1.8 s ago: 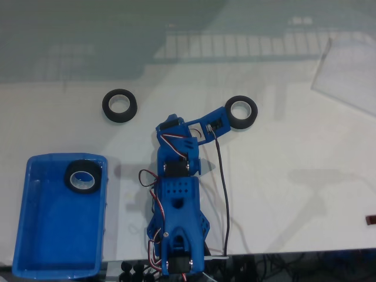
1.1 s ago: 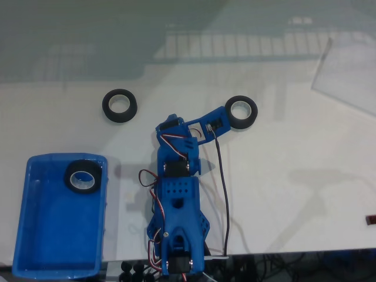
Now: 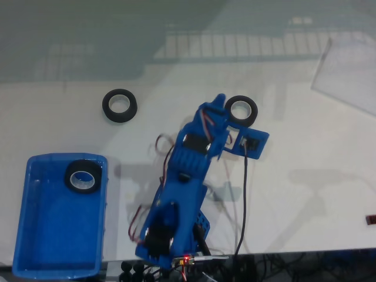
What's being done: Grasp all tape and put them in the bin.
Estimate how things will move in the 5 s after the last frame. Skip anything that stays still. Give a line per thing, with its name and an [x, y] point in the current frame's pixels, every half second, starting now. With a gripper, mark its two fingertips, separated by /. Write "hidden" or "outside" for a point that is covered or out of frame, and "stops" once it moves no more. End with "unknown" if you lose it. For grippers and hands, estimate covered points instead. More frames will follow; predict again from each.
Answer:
black tape roll: [241, 112] [241, 112] [241, 113] [240, 113] [227, 119] [161, 145] [96, 170] [44, 193] [49, 204] [54, 215] [55, 217]
gripper: [214, 118]/[223, 101] [226, 120]/[237, 105] [228, 125]/[237, 111] [227, 128]/[234, 117] [229, 125]/[231, 123] [202, 89]/[203, 85] [101, 115]/[100, 111] [64, 208]/[59, 207] [70, 214]/[61, 212] [77, 189]/[55, 179] [114, 123]/[101, 104]

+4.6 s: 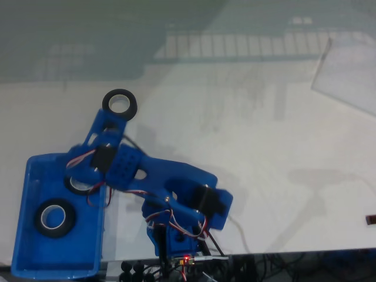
black tape roll: [120, 106] [120, 106] [120, 106] [120, 106] [117, 98] [114, 90] [72, 100] [55, 182] [52, 215] [53, 219] [53, 219]
gripper: [82, 175]/[61, 164] [121, 119]/[109, 100] [131, 122]/[122, 105] [131, 118]/[122, 104] [132, 122]/[125, 112] [128, 113]/[126, 110] [84, 112]/[81, 109] [59, 207]/[54, 207] [70, 214]/[60, 213] [70, 190]/[41, 184] [125, 83]/[116, 62]

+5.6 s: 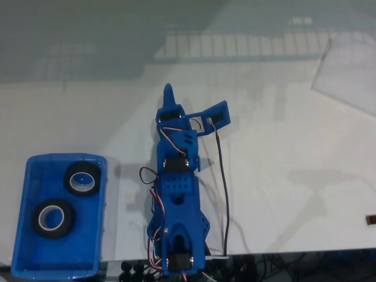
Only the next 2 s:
gripper: [173, 101]/[170, 87] [175, 112]/[172, 100] [175, 116]/[175, 116] stops

